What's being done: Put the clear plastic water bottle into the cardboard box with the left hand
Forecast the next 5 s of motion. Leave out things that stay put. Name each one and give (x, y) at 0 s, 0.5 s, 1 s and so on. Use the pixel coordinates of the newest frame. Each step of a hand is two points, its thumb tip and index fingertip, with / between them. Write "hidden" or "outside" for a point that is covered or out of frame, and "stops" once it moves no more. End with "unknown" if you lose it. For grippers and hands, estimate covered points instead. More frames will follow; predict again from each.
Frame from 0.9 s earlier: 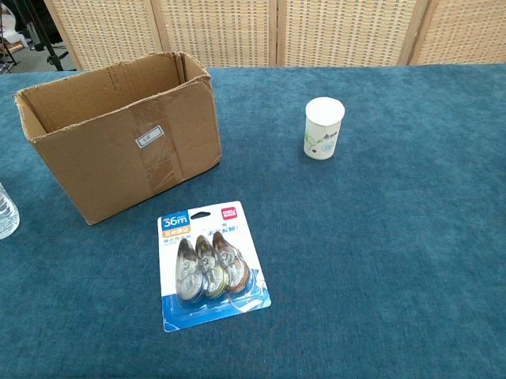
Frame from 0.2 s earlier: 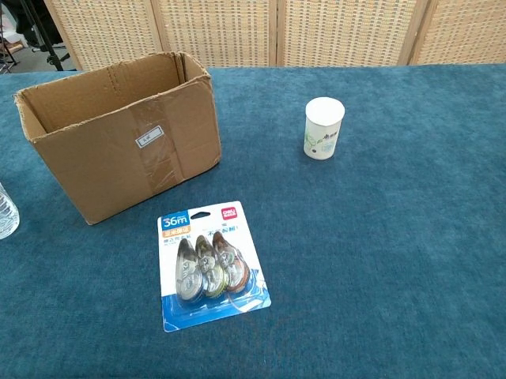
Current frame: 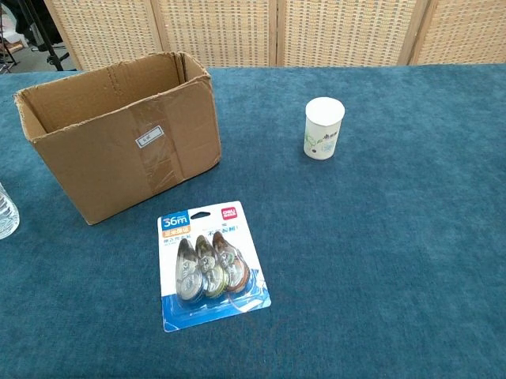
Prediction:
clear plastic water bottle: (3, 207) (3, 207) (3, 207) (3, 207) (3, 207) (4, 206) (6, 198) (7, 190) (7, 181) (1, 128) hidden
left robot hand: outside outside outside outside (0, 182)/(12, 140) (0, 191)/(15, 156) (0, 197)/(23, 162) (0, 197)/(18, 166) (0, 191)/(8, 162) outside outside

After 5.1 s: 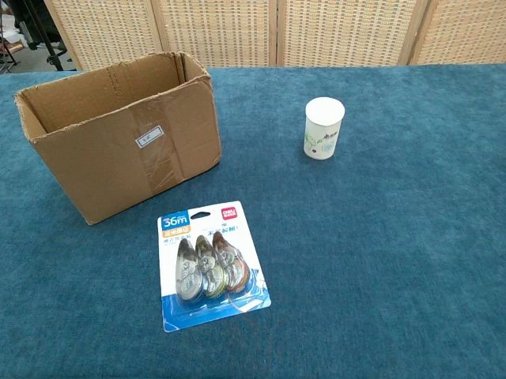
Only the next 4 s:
clear plastic water bottle: hidden (30, 17) (96, 9) (138, 32) (123, 28) (130, 52) (145, 87) (128, 82) (126, 81)
left robot hand: outside outside (96, 11)/(107, 0) (143, 53)/(150, 8) (127, 48)/(138, 4) (126, 64)/(145, 7) (123, 68)/(145, 1) (104, 58)/(123, 0) outside

